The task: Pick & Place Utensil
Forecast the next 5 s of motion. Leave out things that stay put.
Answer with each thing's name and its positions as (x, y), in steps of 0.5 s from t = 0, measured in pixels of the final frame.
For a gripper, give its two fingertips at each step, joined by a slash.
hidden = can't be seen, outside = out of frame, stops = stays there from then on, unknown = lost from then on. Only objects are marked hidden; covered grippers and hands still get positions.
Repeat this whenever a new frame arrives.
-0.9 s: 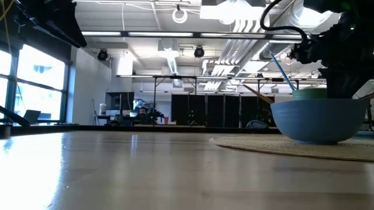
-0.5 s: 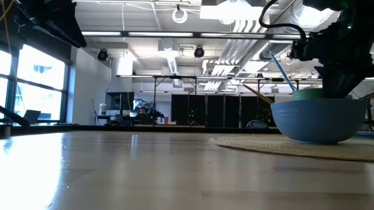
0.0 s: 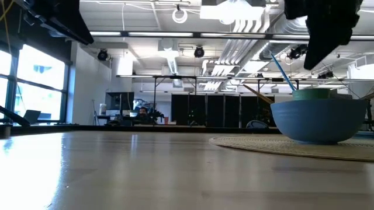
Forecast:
robot's left gripper: (90, 41)/(94, 40) (107, 27)/(110, 26) (137, 34)/(140, 33) (168, 47)/(170, 45) (150, 37)/(150, 34) (122, 30)/(121, 26) (117, 39)/(116, 35) (105, 40)/(103, 36) (103, 58)/(102, 54) (102, 65)/(101, 61) (102, 65)/(101, 61)
robot's right gripper: (306, 71)/(307, 71) (305, 64)/(305, 64) (288, 42)/(288, 42) (304, 0)/(304, 1) outside outside (307, 9)/(306, 10) (314, 7)/(314, 7) outside (314, 10)/(314, 10) (293, 38)/(293, 38)

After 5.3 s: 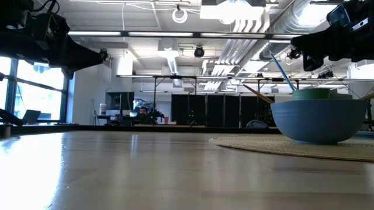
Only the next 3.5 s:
robot's right gripper: (292, 40)/(292, 40) (292, 49)/(292, 49) stops

